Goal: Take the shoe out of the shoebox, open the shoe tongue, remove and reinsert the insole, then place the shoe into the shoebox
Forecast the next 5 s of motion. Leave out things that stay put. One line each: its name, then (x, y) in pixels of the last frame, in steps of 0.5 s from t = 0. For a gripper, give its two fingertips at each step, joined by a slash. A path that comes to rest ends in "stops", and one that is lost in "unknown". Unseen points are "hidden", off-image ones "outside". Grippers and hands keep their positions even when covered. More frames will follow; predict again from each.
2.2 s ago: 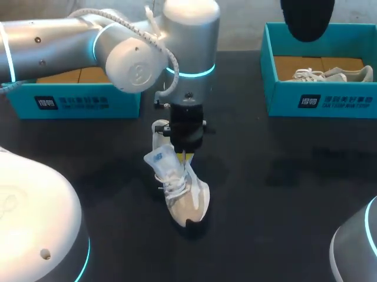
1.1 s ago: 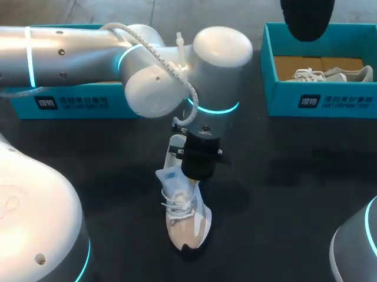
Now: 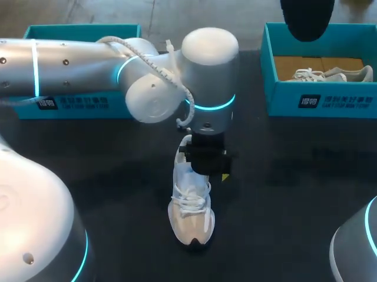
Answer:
black and blue insole: (307, 7) (307, 7) (307, 7) (307, 7) (307, 7) (307, 7) (307, 7) (304, 6) (257, 12) (242, 28) (228, 35)
robot's left gripper: (219, 177)/(197, 176) (232, 157)/(200, 160) (230, 123)/(199, 136) (202, 92)/(177, 114) (173, 76)/(160, 105) (159, 66)/(157, 96) (153, 61)/(157, 91) stops

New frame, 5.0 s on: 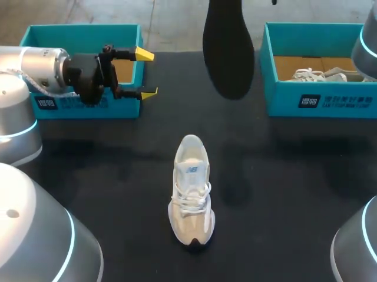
black and blue insole: (228, 35) (223, 35) (218, 52) (212, 69) (211, 77) stops
robot's left gripper: (153, 59)/(156, 89) (153, 59)/(156, 88) (153, 59)/(156, 88) (153, 59)/(156, 88) (153, 59)/(156, 88) (153, 59)/(156, 88) (154, 59)/(157, 88) (164, 69)/(167, 95) (179, 74)/(181, 97) (193, 75)/(194, 97) (202, 77)/(203, 89)
robot's right gripper: outside outside outside (203, 24)/(203, 25) (201, 36)/(201, 37) stops

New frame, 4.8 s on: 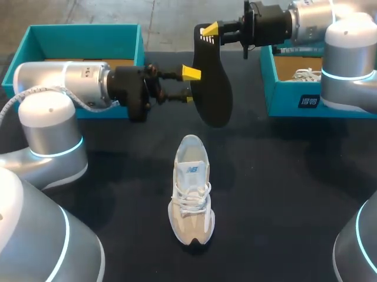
black and blue insole: (211, 78) (210, 75) (210, 74) (212, 75) (203, 73) (187, 70) (171, 67) (164, 65) (163, 64) (164, 65) (164, 69)
robot's left gripper: (200, 75)/(201, 93) (200, 82)/(200, 85) (199, 85)/(199, 86) (201, 83)/(201, 85) (198, 80)/(198, 81) (183, 75)/(183, 76) (159, 67)/(159, 68) (143, 59)/(144, 60) (142, 56)/(142, 58) (153, 58)/(153, 60) (155, 58)/(155, 60)
robot's right gripper: (202, 34)/(202, 35) (202, 34)/(202, 35) (202, 35)/(202, 36) (203, 31)/(203, 37) (209, 13)/(212, 43) (227, 15)/(229, 49) (233, 20)/(236, 52) (228, 25)/(230, 58) stops

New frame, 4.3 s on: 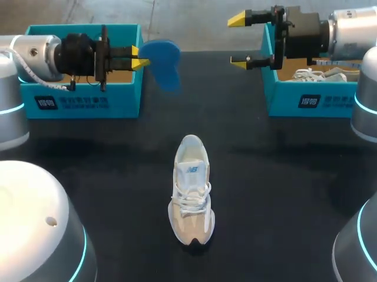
black and blue insole: (163, 63) (164, 67) (165, 71) (165, 75) (165, 79) (165, 83) stops
robot's left gripper: (148, 56)/(148, 59) (155, 57)/(155, 59) (155, 58)/(155, 59) (152, 63)/(152, 65) (150, 61)/(150, 61) (153, 61)/(153, 61) stops
robot's right gripper: (228, 25)/(231, 57) (228, 25)/(231, 57) (228, 25)/(231, 58) (228, 25)/(230, 58) (228, 25)/(231, 58) (228, 25)/(231, 58) (228, 25)/(231, 58) (228, 25)/(231, 58) (228, 25)/(231, 58) (219, 10)/(233, 45) outside/(224, 21)

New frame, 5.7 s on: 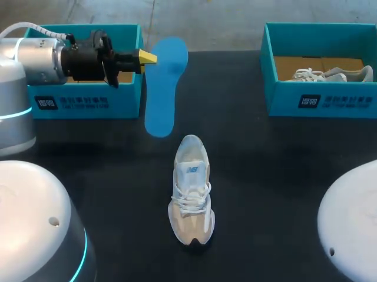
robot's right gripper: outside (140, 0)/(186, 1) (127, 9)/(171, 3) (129, 12)/(173, 10) (156, 9)/(201, 15) (172, 11)/(216, 24) (183, 14)/(222, 32) (191, 15)/(224, 38) (200, 18)/(225, 44) (202, 19)/(218, 48) (207, 22)/(218, 51)

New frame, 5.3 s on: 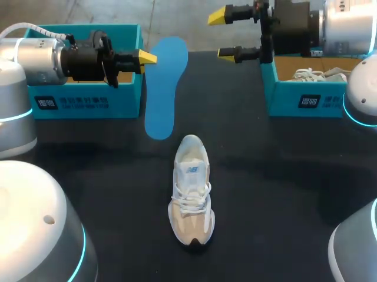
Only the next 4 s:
black and blue insole: (164, 86) (164, 83) (162, 59) (159, 40) (157, 31) (157, 33) (159, 33) (159, 35) (160, 38)
robot's left gripper: (156, 61)/(156, 59) (156, 61)/(156, 59) (152, 39)/(152, 38) (145, 23)/(144, 23) (142, 21)/(142, 22) (143, 28)/(143, 30) (145, 32)/(145, 34) (145, 35)/(145, 37) (147, 40)/(147, 41)

